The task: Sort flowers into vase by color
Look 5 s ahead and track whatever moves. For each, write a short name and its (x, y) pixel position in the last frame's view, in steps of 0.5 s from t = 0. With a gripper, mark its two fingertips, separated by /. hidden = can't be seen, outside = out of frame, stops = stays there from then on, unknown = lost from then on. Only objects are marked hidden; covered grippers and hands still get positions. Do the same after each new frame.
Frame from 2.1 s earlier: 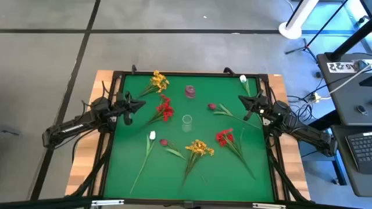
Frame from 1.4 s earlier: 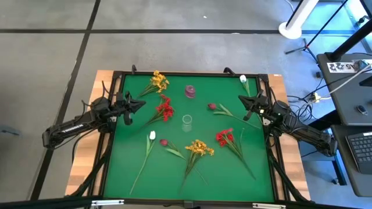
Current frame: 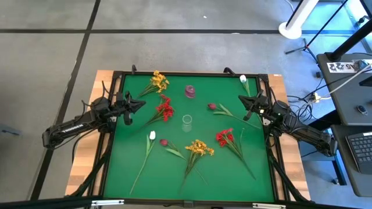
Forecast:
robot's right gripper: (238, 97)/(239, 97) (238, 97)/(239, 97) (238, 97)/(239, 97) (238, 97)/(239, 97) (238, 97)/(239, 97) (238, 97)/(239, 97) (238, 97)/(239, 97) (245, 92)/(245, 91) (241, 96)/(241, 95) (236, 96)/(236, 96) (236, 105)/(237, 103)

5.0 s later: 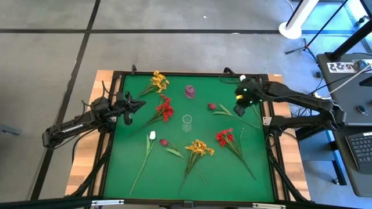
dark red tulip: (228, 114) (228, 114) (228, 114) (229, 113) (227, 110) (211, 92) (196, 76) (191, 71) (187, 71) (183, 71) (177, 80)
robot's right gripper: (236, 105)/(237, 103) (228, 111)/(231, 106) (229, 117)/(231, 112) (231, 117)/(233, 113) (230, 113)/(230, 113) (208, 95)/(208, 95) (194, 78)/(194, 78) (191, 69)/(191, 69) (185, 70)/(185, 70) (183, 77)/(183, 76) (185, 85)/(186, 82)

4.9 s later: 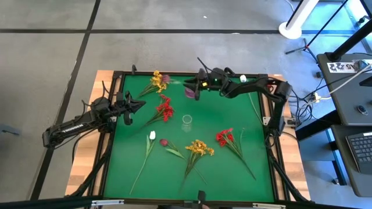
dark red tulip: (176, 82) (180, 68) (174, 73) stops
red flower bunch: (159, 113) (159, 113) (159, 113) (159, 113) (159, 113) (158, 113) (158, 113) (158, 112) (159, 105) (168, 80) (177, 70)
robot's left gripper: (146, 103)/(146, 103) (146, 103)/(146, 103) (146, 103)/(146, 103) (136, 98)/(136, 98) (146, 94)/(146, 94) (154, 111)/(154, 111) (155, 120)/(156, 123) (153, 119)/(155, 121) (156, 114)/(156, 114) (163, 91)/(163, 91) (177, 88)/(177, 88)
robot's right gripper: (184, 84)/(184, 81) (191, 85)/(193, 79) (202, 90)/(203, 84) (207, 101)/(207, 94) (206, 102)/(207, 94) (207, 103)/(208, 95) (207, 103)/(208, 95) (207, 103)/(208, 96) (207, 103)/(208, 96) (203, 100)/(205, 93) (187, 95)/(188, 87)

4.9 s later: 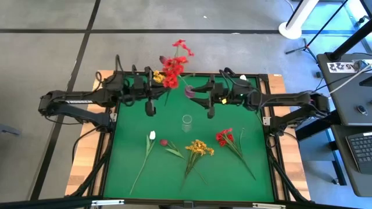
red flower bunch: (174, 70) (191, 73) (196, 78) (200, 71) (201, 61) (196, 63) (190, 68) (192, 73) (198, 77) (208, 77) (209, 80)
robot's left gripper: (172, 87)/(172, 87) (187, 90)/(187, 90) (190, 91)/(190, 91) (178, 84)/(179, 90) (164, 85)/(166, 91) (159, 87)/(162, 92) stops
robot's right gripper: (190, 97)/(191, 89) (184, 94)/(185, 87) (184, 93)/(184, 92) (189, 86)/(189, 86) (195, 74)/(195, 73) (189, 77)/(189, 77) (189, 80)/(190, 79) (190, 84)/(193, 78) (200, 86)/(204, 78) (226, 86)/(232, 79) (240, 88)/(249, 83)

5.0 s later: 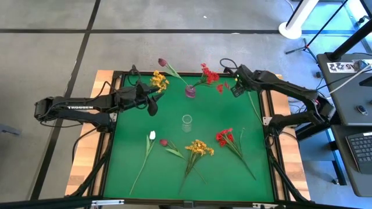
white tulip: (249, 94) (249, 94) (249, 94) (249, 94) (249, 94) (249, 94) (249, 94) (249, 94) (247, 87) (245, 79) (240, 69)
robot's left gripper: (160, 89)/(164, 94) (159, 91)/(163, 96) (159, 91)/(163, 96) (159, 91)/(163, 96) (159, 91)/(162, 96) (159, 94)/(162, 99) stops
robot's right gripper: (240, 88)/(249, 83) (243, 95)/(251, 92) (244, 94)/(250, 92) (243, 93)/(250, 91) (235, 91)/(243, 91) (228, 110)/(235, 108) (242, 101)/(251, 101) (247, 96)/(255, 97) (246, 101)/(249, 101) (245, 95)/(245, 95) (237, 69)/(237, 69)

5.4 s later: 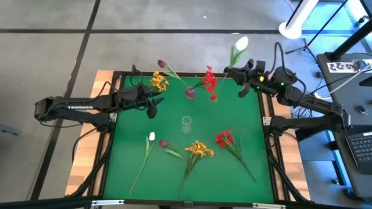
white tulip: (234, 60) (198, 87) (183, 96) (182, 103) (188, 108) (201, 113) stops
yellow flower bunch: (153, 86) (153, 86) (153, 86) (153, 86) (153, 86) (153, 86) (153, 86) (153, 86) (151, 87) (147, 85) (135, 72)
robot's left gripper: (162, 94)/(164, 99) (163, 94)/(165, 99) (163, 96)/(165, 101) (163, 96)/(165, 101) (163, 97)/(165, 101) (162, 96)/(164, 100) (150, 90)/(154, 94) (146, 90)/(150, 93) (144, 95)/(147, 98) (139, 94)/(140, 94) (137, 84)/(137, 84)
robot's right gripper: (226, 69)/(226, 69) (194, 93)/(194, 93) (182, 102)/(182, 102) (181, 111)/(181, 110) (185, 112)/(186, 110) (199, 115)/(201, 105) (217, 106)/(220, 96) (220, 106)/(223, 95) stops

